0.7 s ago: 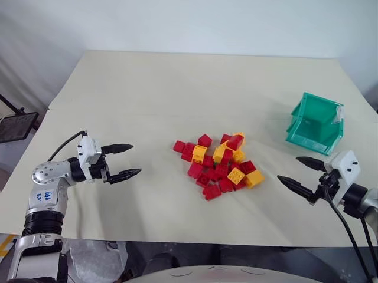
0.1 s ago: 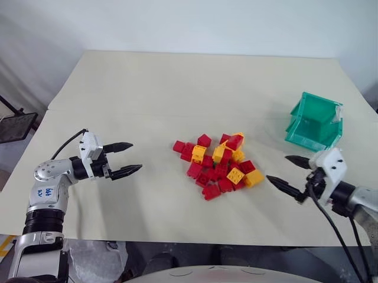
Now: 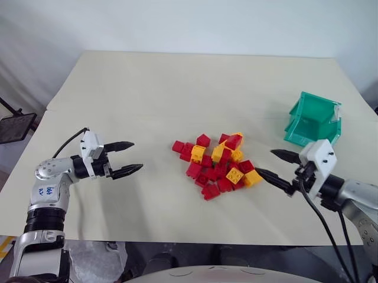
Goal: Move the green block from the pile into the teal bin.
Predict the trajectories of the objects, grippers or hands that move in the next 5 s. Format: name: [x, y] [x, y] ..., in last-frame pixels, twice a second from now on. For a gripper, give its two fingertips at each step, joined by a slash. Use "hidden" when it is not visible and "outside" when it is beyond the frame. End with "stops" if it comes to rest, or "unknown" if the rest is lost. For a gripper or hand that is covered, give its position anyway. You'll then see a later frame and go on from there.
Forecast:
green block: hidden hidden hidden [220, 160] [220, 160] [220, 160] [219, 159] [217, 159] [245, 133] [316, 107] hidden
red block: [234, 142] [234, 141] [239, 134] [244, 122] [239, 117] stops
yellow block: [236, 176] hidden hidden [254, 188] [258, 200] stops
yellow block: [220, 154] hidden hidden [210, 147] [211, 147] [211, 147] [210, 146] [209, 146] [212, 146] stops
yellow block: [228, 149] hidden hidden [239, 148] [242, 149] [242, 149] hidden hidden [244, 149] stops
red block: [226, 156] hidden hidden [242, 167] [242, 170] [241, 170] [240, 170] [240, 171] [242, 171] stops
left gripper: [135, 144]/[144, 165] [145, 142]/[151, 167] [151, 141]/[156, 168] [154, 142]/[158, 168] [156, 141]/[160, 168] [157, 141]/[161, 167] [157, 143]/[161, 169] [160, 146]/[164, 173] [186, 132]/[190, 159] [218, 121]/[227, 145] [201, 120]/[212, 142]
right gripper: [270, 151]/[254, 168] [224, 155]/[216, 164] [214, 157]/[211, 160] [247, 152]/[243, 158] [275, 150]/[266, 163] [273, 146]/[259, 168] [224, 146]/[217, 164] [215, 150]/[212, 165] [243, 129]/[239, 139] [311, 105]/[308, 114] [303, 115]/[292, 131]

